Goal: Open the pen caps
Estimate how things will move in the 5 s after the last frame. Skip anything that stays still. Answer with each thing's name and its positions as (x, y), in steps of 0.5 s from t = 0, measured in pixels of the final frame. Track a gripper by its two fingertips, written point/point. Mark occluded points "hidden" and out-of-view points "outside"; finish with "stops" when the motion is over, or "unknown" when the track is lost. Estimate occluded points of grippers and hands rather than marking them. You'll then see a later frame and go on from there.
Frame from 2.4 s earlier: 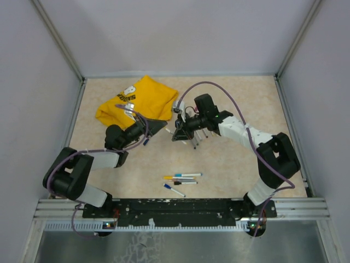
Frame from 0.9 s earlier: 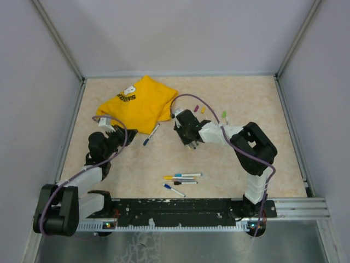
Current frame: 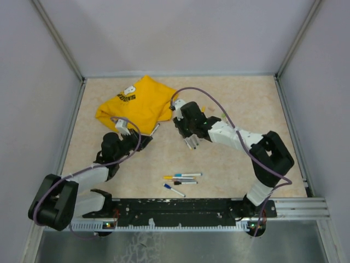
robot's left gripper: (150, 137)/(152, 137) (162, 135)/(163, 135) (171, 128)/(173, 128) (171, 126)/(173, 125) (168, 125)/(173, 124) (160, 122)/(165, 121) (138, 132)/(154, 135) (136, 131)/(153, 134) (134, 133)/(151, 135) stops
robot's right gripper: (180, 132)/(183, 130) (185, 128)/(187, 125) (185, 128)/(187, 125) (186, 128)/(188, 124) (185, 128)/(188, 124) (184, 132)/(186, 128) (184, 145)/(184, 136) (186, 162)/(184, 153) (185, 169)/(183, 161) (186, 174)/(183, 167) (186, 176)/(184, 170)

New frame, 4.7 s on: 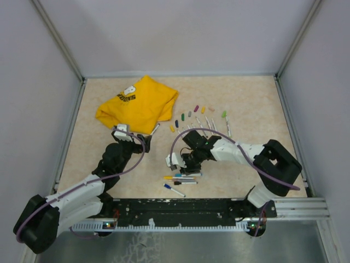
white marker with light blue tip: (190, 175) (190, 175) (190, 173) (189, 169) (190, 166) (190, 163) (190, 163) (190, 163) (190, 162) (190, 160) (189, 154)
light blue pen cap: (178, 175) (178, 175) (178, 172) (178, 168) (178, 165) hidden hidden hidden (180, 161) (180, 159) (178, 151)
robot's left gripper: (134, 133)/(150, 135) (134, 133)/(150, 135) (133, 133)/(150, 135) (133, 133)/(150, 135) (133, 134)/(150, 135) (133, 134)/(150, 135) (133, 133)/(149, 135) (133, 133)/(149, 135) (133, 133)/(150, 135) (140, 134)/(155, 137) (152, 138)/(163, 141)
robot's right gripper: (186, 175)/(184, 169) (187, 176)/(185, 171) (187, 174)/(186, 169) (187, 170)/(186, 166) (188, 167)/(187, 163) (187, 165)/(187, 160) (187, 164)/(187, 160) (187, 164)/(187, 160) (187, 161)/(187, 161) (187, 159)/(187, 158) (186, 152)/(186, 151)

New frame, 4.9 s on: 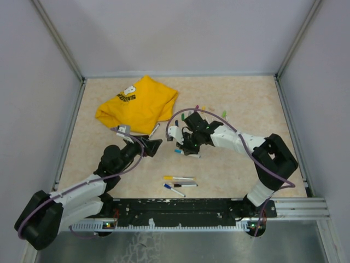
robot's left gripper: (149, 136)/(162, 140) (158, 140)/(167, 144) (158, 140)/(167, 144) (160, 142)/(168, 144) (164, 142)/(173, 142) (171, 142)/(178, 141) (176, 141)/(178, 141) (178, 141)/(178, 141) (176, 142)/(177, 142) (173, 143)/(173, 143) (174, 144)/(174, 144)
robot's right gripper: (185, 153)/(186, 152) (185, 151)/(185, 151) (185, 151)/(185, 150) (185, 149)/(185, 149) (184, 149)/(185, 148) (182, 148)/(182, 147) (182, 149)/(182, 148) (182, 149)/(182, 148) (182, 150)/(183, 146) stops

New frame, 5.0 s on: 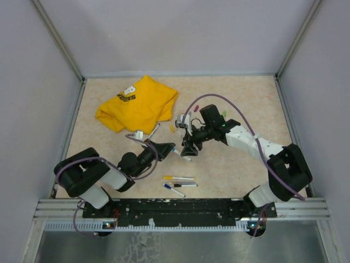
white marker with light blue tip: (183, 155) (183, 154) (183, 155) (182, 152) (182, 149) (182, 147) stops
robot's left gripper: (174, 144)/(175, 144) (175, 142)/(175, 142) (175, 143)/(177, 143) (173, 139)/(173, 139) (148, 120)/(148, 120) (142, 126)/(143, 126) (140, 133)/(141, 132) (142, 135)/(143, 135) (148, 140)/(149, 140) (162, 139)/(163, 139) (165, 135)/(166, 135)
robot's right gripper: (180, 155)/(181, 146) (179, 155)/(179, 154) (178, 155)/(178, 154) (176, 153)/(176, 152) (178, 153)/(179, 152) (181, 147)/(182, 146) (181, 145)/(183, 143) (180, 146)/(184, 143) (178, 133)/(181, 129) (186, 139)/(189, 133) (186, 141)/(189, 135)

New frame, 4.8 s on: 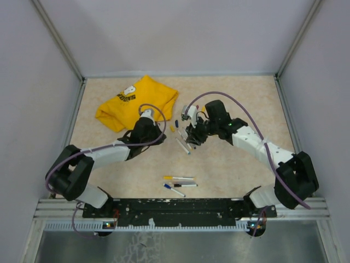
robot's left gripper: (164, 136)/(165, 136) (168, 132)/(169, 131) (168, 132)/(170, 131) (165, 132)/(168, 131) (160, 128)/(168, 128) (152, 132)/(165, 133) (141, 131)/(158, 134) (137, 130)/(154, 132) (134, 132)/(151, 133) stops
robot's right gripper: (186, 141)/(189, 135) (187, 141)/(189, 134) (187, 141)/(189, 135) (187, 140)/(189, 134) (187, 141)/(189, 135) (186, 145)/(187, 139) (186, 154)/(185, 146) (184, 168)/(181, 159) (180, 177)/(177, 169) (180, 179)/(177, 171) (181, 183)/(177, 175)

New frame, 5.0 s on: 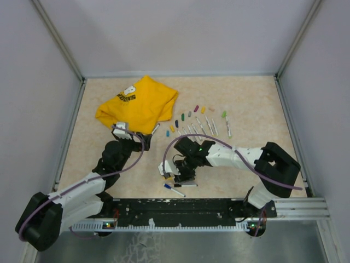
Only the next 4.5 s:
white marker with yellow cap: (179, 178) (179, 178) (179, 177) (178, 173) (178, 168) (178, 166) (178, 164) (178, 163) (178, 156) (178, 152)
robot's right gripper: (181, 183)/(177, 175) (180, 180)/(179, 175) (180, 178)/(179, 174) (180, 174)/(179, 170) (180, 168)/(180, 165) (181, 167)/(181, 164) (179, 166)/(179, 164) (179, 164)/(179, 163) (179, 157)/(180, 156) (179, 152)/(179, 151)

